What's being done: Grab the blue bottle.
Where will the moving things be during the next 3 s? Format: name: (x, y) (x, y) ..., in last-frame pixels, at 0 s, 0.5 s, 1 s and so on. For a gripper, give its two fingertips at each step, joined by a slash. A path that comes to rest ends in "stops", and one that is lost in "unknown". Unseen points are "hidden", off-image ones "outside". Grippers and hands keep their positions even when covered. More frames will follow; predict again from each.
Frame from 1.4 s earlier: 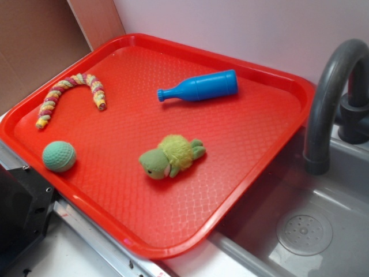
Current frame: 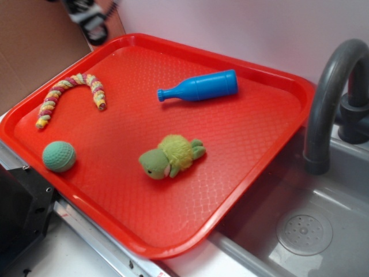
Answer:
blue plastic bottle: (202, 87) (202, 87) (202, 87) (202, 87) (205, 85) (194, 85) (155, 53)
robot's right gripper: (90, 19)/(103, 39) (155, 28)/(166, 52) (192, 42)/(193, 64) (195, 66)/(195, 89) (205, 88)/(203, 110) (213, 89)/(211, 107) (162, 58)/(168, 76)

